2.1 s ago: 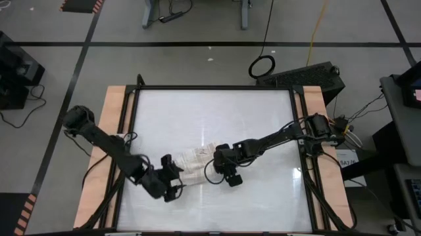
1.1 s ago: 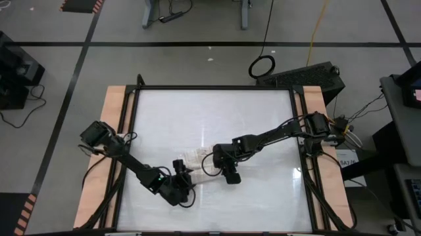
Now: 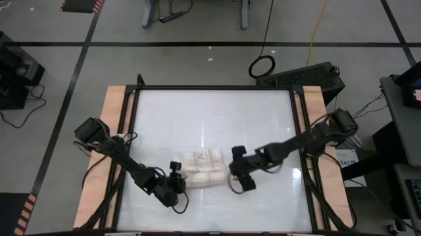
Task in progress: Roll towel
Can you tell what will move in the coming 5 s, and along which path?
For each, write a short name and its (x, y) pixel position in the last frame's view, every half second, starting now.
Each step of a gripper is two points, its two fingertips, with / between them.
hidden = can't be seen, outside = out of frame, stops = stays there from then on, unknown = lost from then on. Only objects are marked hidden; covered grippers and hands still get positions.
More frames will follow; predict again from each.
robot's left gripper: (187, 181)/(186, 184) (186, 183)/(185, 186) (184, 188)/(184, 191) (185, 186)/(185, 190) (177, 184)/(177, 198) (182, 176)/(183, 192) (191, 180)/(191, 195) (191, 173)/(192, 186) (192, 166)/(193, 179) stops
robot's right gripper: (233, 178)/(230, 167) (224, 186)/(223, 173) (221, 188)/(219, 177) (216, 182)/(216, 181) (216, 180)/(216, 180) (216, 174)/(216, 174) (216, 174)/(216, 173) (217, 175)/(217, 174) (219, 176)/(219, 176) (220, 178)/(220, 177) (221, 179)/(221, 178)

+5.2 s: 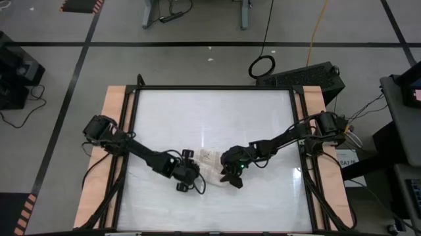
robot's left gripper: (194, 168)/(192, 175) (194, 173)/(193, 179) (195, 174)/(195, 180) (194, 178)/(194, 183) (194, 178)/(194, 183) (195, 178)/(195, 183) (195, 178)/(195, 183) (195, 178)/(195, 183) (196, 178)/(196, 183) (196, 177)/(195, 187) (189, 161)/(189, 176)
robot's right gripper: (221, 181)/(220, 176) (229, 177)/(228, 161) (230, 186)/(230, 169) (222, 189)/(221, 174) (220, 185)/(219, 172) (222, 188)/(221, 175) (220, 183)/(219, 174) (219, 181)/(218, 170) (219, 180)/(218, 170) (219, 179)/(219, 175) (220, 180)/(219, 176)

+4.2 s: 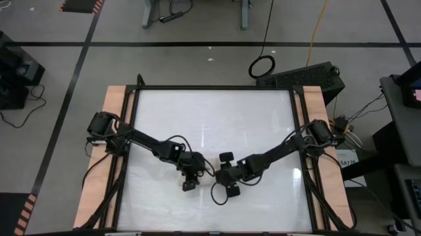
robot's left gripper: (198, 178)/(198, 184) (191, 172)/(190, 185) (189, 166)/(188, 181) (191, 171)/(192, 186) (191, 173)/(191, 182) (191, 178)/(191, 180) (192, 178)/(192, 181) stops
robot's right gripper: (219, 179)/(218, 173) (219, 179)/(219, 175) (219, 179)/(219, 175) (219, 178)/(219, 174) (219, 178)/(219, 174) (222, 179)/(221, 171) (231, 179)/(229, 167) (228, 187)/(227, 175) (222, 180)/(222, 170) (220, 178)/(217, 167) (219, 177)/(216, 165)

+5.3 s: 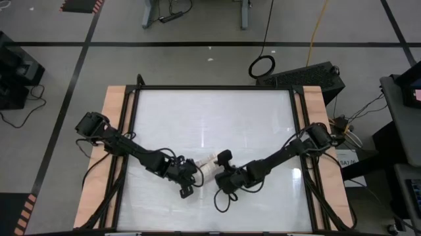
cream plaid towel: (203, 170) (202, 170) (202, 171) (202, 171) (201, 172) (202, 174) (203, 177) (204, 180) stops
robot's left gripper: (194, 179)/(194, 182) (193, 180)/(194, 183) (194, 179)/(195, 182) (186, 174)/(188, 185) (197, 170)/(200, 183) (194, 179)/(196, 187) (190, 179)/(190, 182) (188, 174)/(190, 190) (188, 176)/(189, 192) (187, 183)/(187, 189) (186, 184)/(186, 185)
robot's right gripper: (218, 174)/(215, 162) (218, 172)/(214, 162) (218, 173)/(214, 162) (220, 172)/(217, 165) (220, 172)/(218, 166) (220, 174)/(219, 168) (222, 179)/(220, 173) (225, 183)/(224, 177) (225, 183)/(224, 177) (225, 184)/(223, 176) (234, 182)/(230, 171)

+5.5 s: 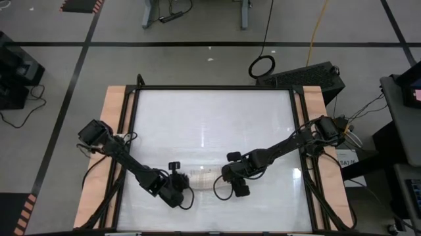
robot's left gripper: (186, 181)/(186, 184) (180, 173)/(182, 186) (196, 174)/(197, 180) (198, 175)/(198, 175) (198, 175)/(198, 175) (198, 174)/(198, 175) (197, 173)/(197, 173) (196, 175)/(196, 175) (193, 173)/(193, 174) (191, 173)/(191, 174) (196, 173)/(196, 174)
robot's right gripper: (232, 182)/(231, 176) (232, 182)/(231, 176) (231, 183)/(230, 177) (232, 184)/(230, 173) (225, 186)/(223, 174) (219, 180)/(219, 179) (219, 176)/(219, 176) (221, 177)/(221, 177) (221, 177)/(221, 177) (220, 175)/(220, 175) (226, 172)/(226, 172)

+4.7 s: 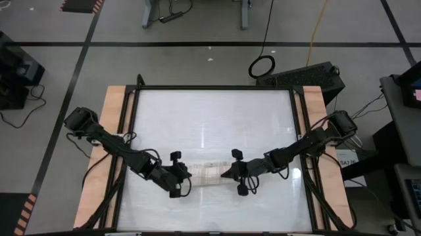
robot's left gripper: (191, 175)/(191, 176) (195, 166)/(195, 166) (192, 149)/(192, 150) (191, 150)/(191, 151) (187, 147)/(187, 147) (180, 147)/(180, 148) (177, 148)/(177, 149) (173, 146)/(173, 146) (170, 144)/(170, 144) (167, 143)/(167, 143) (165, 142)/(165, 142)
robot's right gripper: (221, 176)/(221, 176) (233, 164)/(233, 164) (251, 153)/(251, 153) (255, 153)/(255, 153) (256, 151)/(256, 151) (255, 150)/(255, 150) (255, 146)/(255, 146) (254, 146)/(254, 146) (257, 143)/(257, 143) (261, 142)/(261, 142) (266, 139)/(266, 139)

